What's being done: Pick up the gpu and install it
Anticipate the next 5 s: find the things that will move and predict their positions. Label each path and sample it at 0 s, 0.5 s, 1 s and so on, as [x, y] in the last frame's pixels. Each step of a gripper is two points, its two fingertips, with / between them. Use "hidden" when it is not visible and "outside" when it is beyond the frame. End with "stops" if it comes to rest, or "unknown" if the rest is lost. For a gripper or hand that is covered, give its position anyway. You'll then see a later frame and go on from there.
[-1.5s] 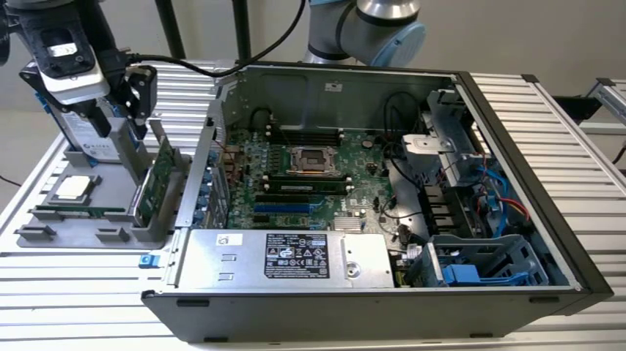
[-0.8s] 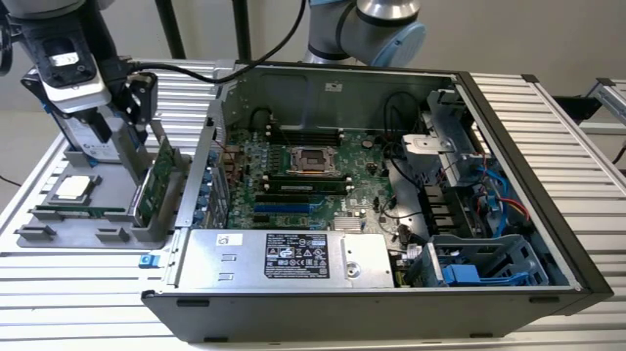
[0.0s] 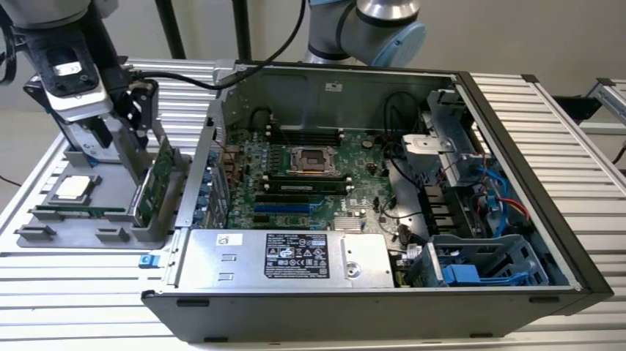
gripper: [154, 142]/[89, 138] [155, 144]/[90, 141] [155, 145]/[90, 142] [156, 147]/[91, 143] [157, 149]/[92, 146] [157, 152]/[94, 149] [158, 154]/[95, 152] [159, 157]/[97, 154] [160, 159]/[98, 157] [161, 162]/[100, 159] [162, 164]/[102, 162]

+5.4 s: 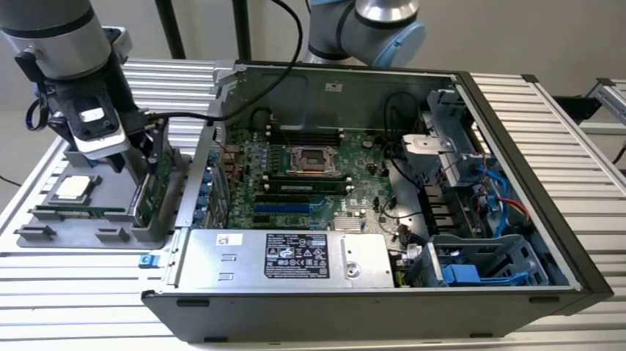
gripper: [163, 167]/[103, 164] [165, 170]/[105, 167] [166, 173]/[107, 170] [167, 176]/[108, 173] [168, 178]/[110, 175] [169, 180]/[111, 178] [170, 182]/[113, 180] stops

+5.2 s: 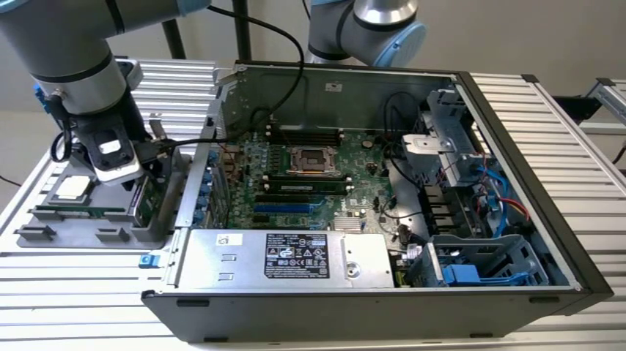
gripper: [171, 186]/[115, 183] [170, 184]/[114, 182] [170, 184]/[114, 181] [167, 184]/[117, 182] [145, 188]/[145, 188] stops

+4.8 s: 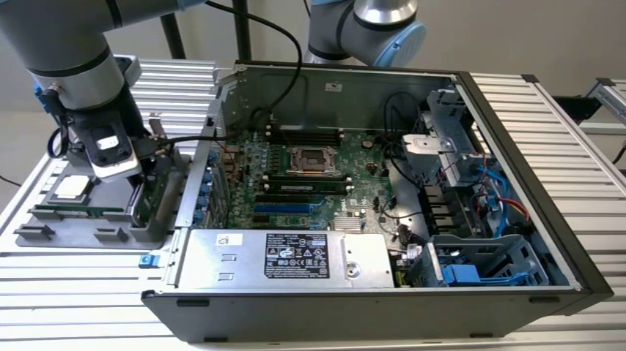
green graphics card: [152, 183] [151, 182] [150, 180] [149, 178] [148, 178] [148, 177] [148, 176] [147, 175] [146, 173] stops
gripper: [144, 187]/[144, 187] [144, 185]/[144, 185] [143, 183]/[143, 183] [142, 182]/[142, 182] [141, 180]/[141, 180] [141, 180]/[141, 180] [141, 179]/[141, 179] [140, 178]/[140, 178] [139, 176]/[139, 176] [138, 173]/[138, 173] [137, 171]/[137, 171]

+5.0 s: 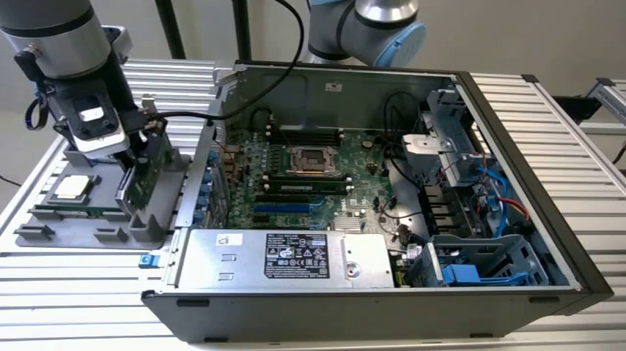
green graphics card: [144, 169] [143, 167] [142, 164] [140, 162] [138, 159] [137, 157] [136, 154] [134, 150] [132, 146] [130, 142] [128, 139]
gripper: [137, 171]/[137, 171] [135, 169]/[135, 169] [134, 166]/[134, 166] [133, 164]/[133, 164] [131, 161]/[131, 161] [130, 158]/[130, 158] [128, 154]/[128, 154] [126, 150]/[126, 150] [124, 146]/[124, 146] [122, 143]/[122, 143] [120, 139]/[120, 139]

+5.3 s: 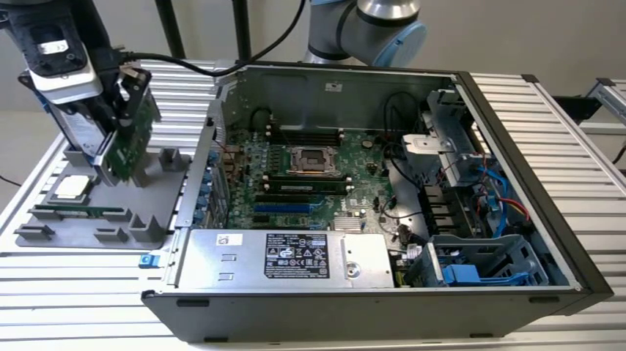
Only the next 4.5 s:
green graphics card: [127, 137] [127, 136] [126, 135] [125, 133] [124, 130] [122, 127] [120, 123] [118, 119] [117, 116] [115, 113]
gripper: [119, 137]/[119, 137] [118, 135]/[118, 135] [118, 134]/[118, 134] [117, 133]/[117, 133] [116, 130]/[116, 130] [114, 126]/[114, 126] [111, 122]/[111, 122] [109, 118]/[109, 118] [107, 114]/[107, 114] [105, 110]/[105, 110]

